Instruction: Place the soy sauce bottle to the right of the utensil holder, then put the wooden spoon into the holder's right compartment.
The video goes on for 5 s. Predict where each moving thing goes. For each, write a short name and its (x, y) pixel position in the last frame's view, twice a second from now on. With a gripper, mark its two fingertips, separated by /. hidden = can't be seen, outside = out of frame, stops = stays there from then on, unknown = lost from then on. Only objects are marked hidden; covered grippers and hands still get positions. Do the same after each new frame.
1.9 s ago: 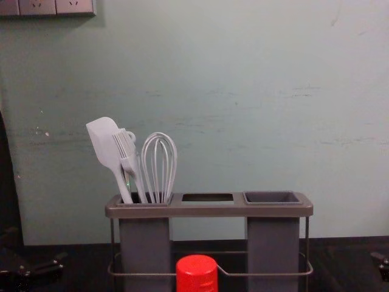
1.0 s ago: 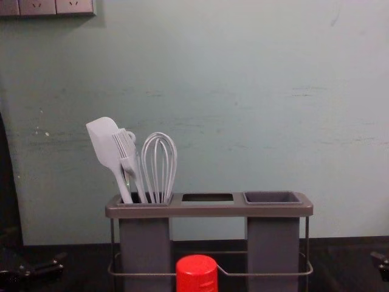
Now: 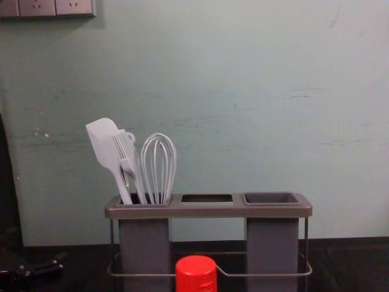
soy sauce bottle with red cap: (197, 281) (197, 281) (197, 281) (197, 281) (197, 281) (197, 281) (197, 281) (199, 279) (207, 269) (310, 251) (373, 241)
robot's right gripper: outside (331, 284)/(350, 237) outside/(257, 264) outside/(228, 260) outside/(208, 252) outside/(198, 255) outside/(195, 259) (176, 287)/(190, 267) (184, 257)/(198, 239) (282, 188)/(291, 175) (382, 178)/outside

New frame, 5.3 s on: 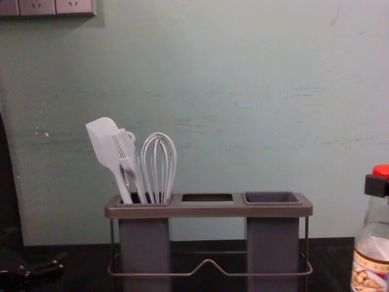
soy sauce bottle with red cap: (376, 242) (359, 246) (353, 249) (356, 251) stops
robot's right gripper: (370, 185)/(380, 176) (345, 191)/(356, 184) (339, 200)/(350, 194) (344, 199)/(356, 193) (345, 201)/(357, 194) (337, 204)/(364, 190) (337, 203)/(366, 187) (338, 138)/(370, 120) (259, 193)/(297, 163) outside/(254, 288) outside

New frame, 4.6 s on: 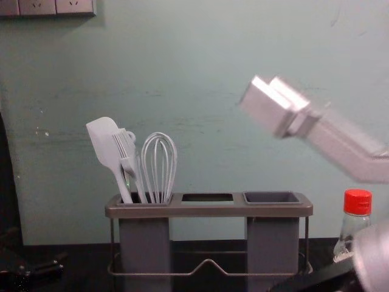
wooden spoon: hidden hidden hidden hidden hidden hidden hidden hidden (204, 279) (227, 217) (255, 139)
robot's right gripper: outside outside outside outside outside outside outside outside outside (190, 183)/(236, 164) (212, 65)/(260, 56)

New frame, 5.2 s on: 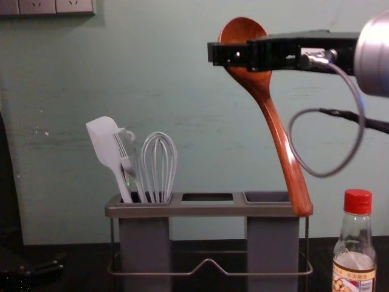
wooden spoon: (267, 108) (259, 111) (251, 113) (243, 115) (244, 126) (245, 132) (256, 131) (270, 150) (272, 180) (270, 195) (269, 200)
robot's right gripper: (213, 52)/(261, 43) (208, 49)/(252, 36) (199, 70)/(240, 55) (199, 77)/(237, 63) (199, 89)/(236, 75) (200, 93)/(237, 79) (214, 85)/(254, 70) (243, 107)/(281, 93) (239, 139)/(276, 126) (239, 152)/(276, 140) (238, 156)/(275, 144)

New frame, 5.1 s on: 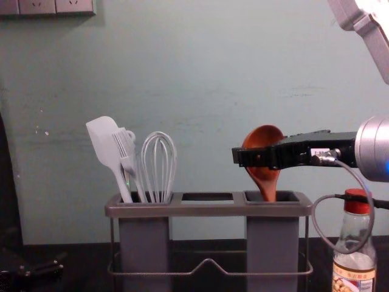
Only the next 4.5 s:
wooden spoon: (269, 200) (265, 202) (261, 204) (258, 205) stops
robot's right gripper: (237, 156)/(275, 144) (235, 157)/(279, 142) (250, 134)/(300, 119) (297, 151)/(355, 129) (360, 252)/outside outside stops

